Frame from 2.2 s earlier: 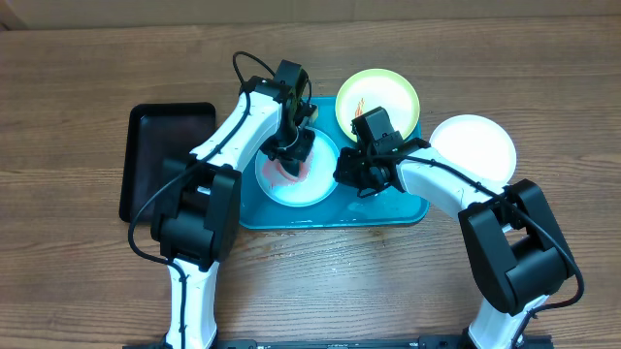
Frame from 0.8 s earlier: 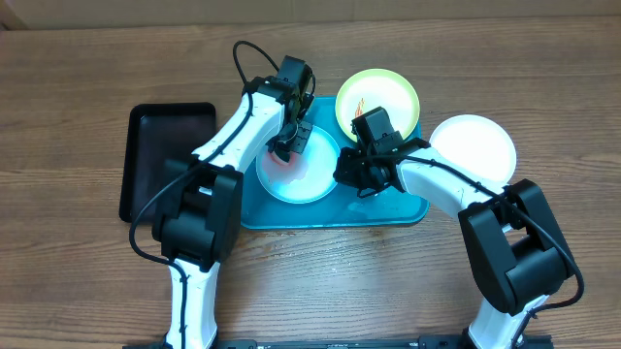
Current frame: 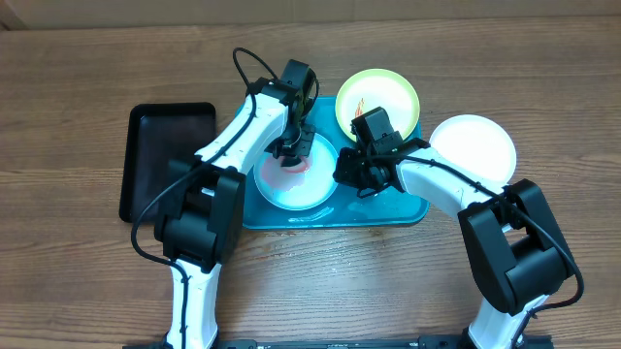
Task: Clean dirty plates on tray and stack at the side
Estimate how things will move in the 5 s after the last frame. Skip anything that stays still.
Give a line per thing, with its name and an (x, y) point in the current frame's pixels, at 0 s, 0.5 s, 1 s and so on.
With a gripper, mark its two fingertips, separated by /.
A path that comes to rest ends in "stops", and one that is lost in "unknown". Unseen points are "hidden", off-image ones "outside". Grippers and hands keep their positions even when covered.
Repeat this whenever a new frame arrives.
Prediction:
light blue plate: (296, 171) (295, 174) (295, 172) (296, 171) (295, 172) (301, 174) (330, 172) (340, 154) (346, 130) (334, 138) (309, 175)
pink and dark sponge: (294, 164) (272, 179) (303, 174) (275, 163) (270, 126) (263, 128) (255, 134) (260, 138) stops
robot's left gripper: (287, 152)/(287, 152) (265, 178)/(266, 178) (306, 164)/(307, 164) (272, 150)/(272, 150) (267, 111)/(267, 111) (258, 112)/(258, 112) (255, 121)/(255, 121) (259, 124)/(260, 124) stops
robot's right gripper: (342, 175)/(342, 175) (341, 176)/(341, 176) (341, 176)/(341, 176) (341, 176)/(341, 176) (333, 181)/(340, 183) (342, 188)/(342, 188) (377, 177)/(377, 177) (385, 165)/(385, 165) (388, 150)/(388, 150) (377, 159)/(377, 159) (348, 196)/(348, 196)

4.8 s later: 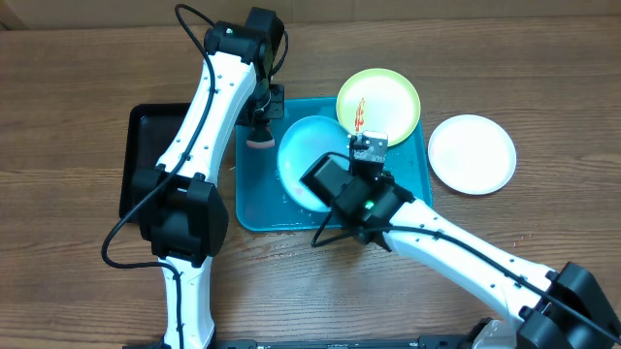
light blue plate: (319, 164) (294, 192) (293, 192) (291, 192) (288, 192) (290, 187) (297, 175) (301, 170) stops
pink and dark sponge: (260, 139) (260, 139) (260, 139) (260, 139) (260, 139) (261, 139) (264, 140) (274, 153) (279, 170) (283, 179) (283, 177)
robot's left gripper: (260, 125)/(260, 125) (260, 125)/(260, 125) (260, 125)/(260, 125) (260, 125)/(260, 125) (260, 125)/(260, 125) (260, 125)/(260, 125) (264, 125)/(264, 125) (273, 145)/(273, 145) (278, 162)/(278, 162) (284, 176)/(284, 176) (289, 170)/(290, 171)
robot's right gripper: (361, 177)/(361, 177) (340, 198)/(347, 199) (345, 169)/(354, 170) (337, 183)/(344, 182) (334, 170)/(341, 169) (331, 187)/(332, 187) (344, 180)/(344, 180) stops

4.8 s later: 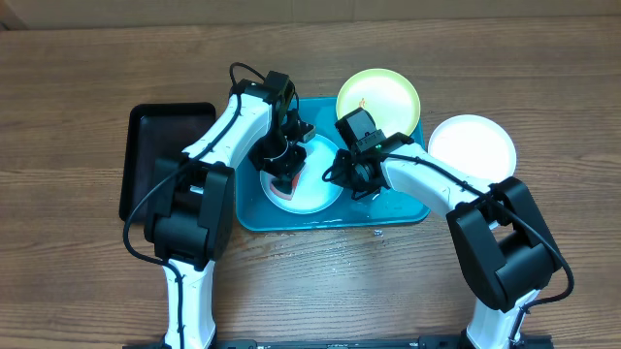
light blue plate: (302, 174) (304, 164) (304, 166) (302, 167) (316, 154) (334, 138) (352, 122) (354, 131) (378, 144) (445, 137) (487, 144)
pink and dark sponge: (285, 184) (280, 166) (269, 130) (264, 130) (264, 133) stops
robot's left gripper: (290, 179)/(290, 179) (276, 148)/(276, 148) (268, 110)/(268, 110) (262, 119)/(262, 119) stops
robot's right gripper: (347, 179)/(348, 179) (348, 177)/(348, 177) (348, 177)/(349, 177) (345, 176)/(345, 176) (377, 173)/(377, 173) (395, 156)/(395, 156) (394, 144)/(394, 144) (390, 149)/(390, 149) (408, 158)/(408, 158) (508, 160)/(508, 160) (516, 181)/(516, 181)

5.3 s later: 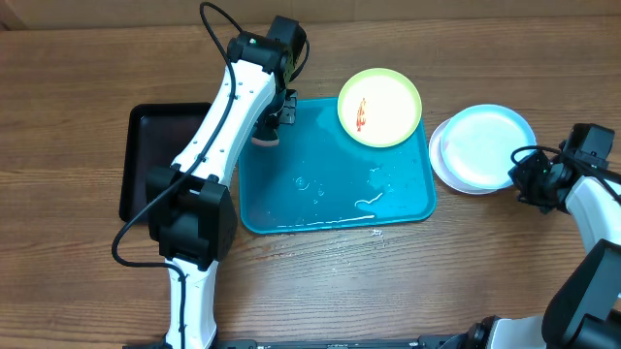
light blue plate: (487, 146) (480, 146) (473, 146) stops
yellow plate: (379, 108) (379, 108) (379, 108) (379, 108) (376, 127) (339, 163) (321, 180) (323, 180) (322, 175) (319, 165) (317, 164)
pink and dark sponge: (265, 137) (265, 137) (265, 138) (265, 138) (265, 138) (265, 138) (265, 138) (266, 139) (268, 138) (279, 142) (290, 156)
robot's left gripper: (265, 123)/(266, 123) (265, 124)/(265, 124) (265, 124)/(265, 124) (265, 124)/(265, 124) (265, 124)/(265, 124) (265, 124)/(265, 124) (265, 124)/(265, 124) (267, 125)/(267, 125) (268, 124)/(268, 124) (279, 130)/(279, 130) (293, 148)/(294, 148)
robot's right gripper: (520, 177)/(520, 178) (492, 171)/(502, 179) (473, 128)/(483, 136) (404, 134)/(414, 141) (401, 157)/(407, 161) (361, 200)/(366, 202) (359, 175)/(374, 175) (363, 170)/(369, 170) (366, 179)/(367, 179) (362, 174)/(362, 174) (361, 173)/(361, 173)

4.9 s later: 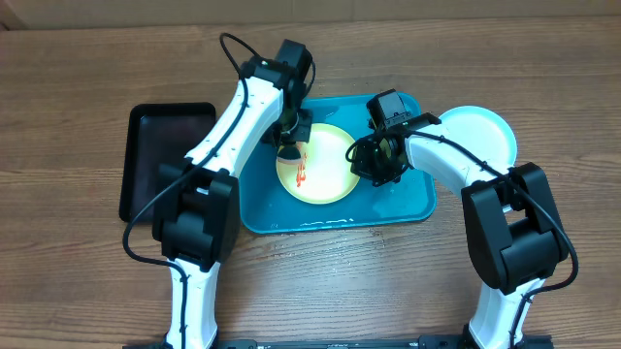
pink and dark sponge: (289, 154) (293, 165) (299, 170) (309, 174) (303, 177) (295, 164) (310, 167) (298, 164) (299, 164) (316, 175) (307, 157)
robot's left gripper: (292, 144)/(292, 144) (294, 152)/(295, 152) (300, 153)/(301, 153) (311, 162)/(312, 162) (310, 167)/(310, 167) (293, 150)/(294, 150) (324, 162)/(324, 162) (290, 164)/(290, 164) (310, 148)/(310, 148) (323, 174)/(323, 174) (293, 153)/(294, 153)

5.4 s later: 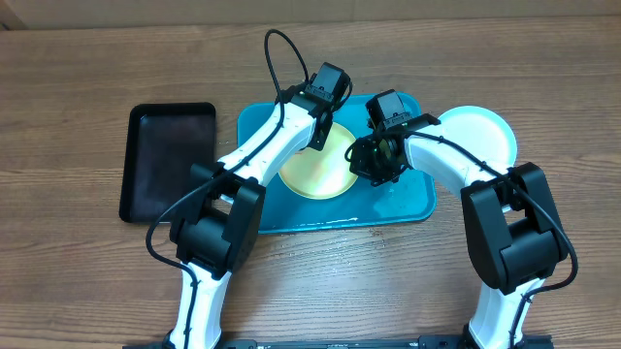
yellow plate: (318, 159) (318, 165) (342, 161) (361, 148) (371, 123) (375, 116) (358, 137) (384, 147) (477, 120) (475, 131) (473, 141)
pink and dark sponge: (299, 143) (282, 118) (274, 127) (276, 133) (276, 133) (276, 133) (276, 133) (276, 133) (276, 133) (250, 134) (225, 136)
robot's left gripper: (294, 130)/(295, 130) (286, 91)/(287, 91) (273, 114)/(274, 114) (277, 117)/(278, 117) (278, 117)/(278, 117) (278, 117)/(278, 117) (278, 117)/(278, 117) (278, 117)/(278, 117) (278, 117)/(278, 117) (278, 117)/(278, 117) (244, 119)/(245, 119)
robot's right gripper: (360, 173)/(360, 173) (360, 173)/(361, 173) (389, 165)/(389, 165) (404, 152)/(404, 152) (403, 135)/(403, 135) (405, 131)/(405, 131) (397, 148)/(397, 148) (430, 160)/(430, 160) (515, 151)/(515, 151) (514, 165)/(518, 169) (491, 146)/(528, 175)

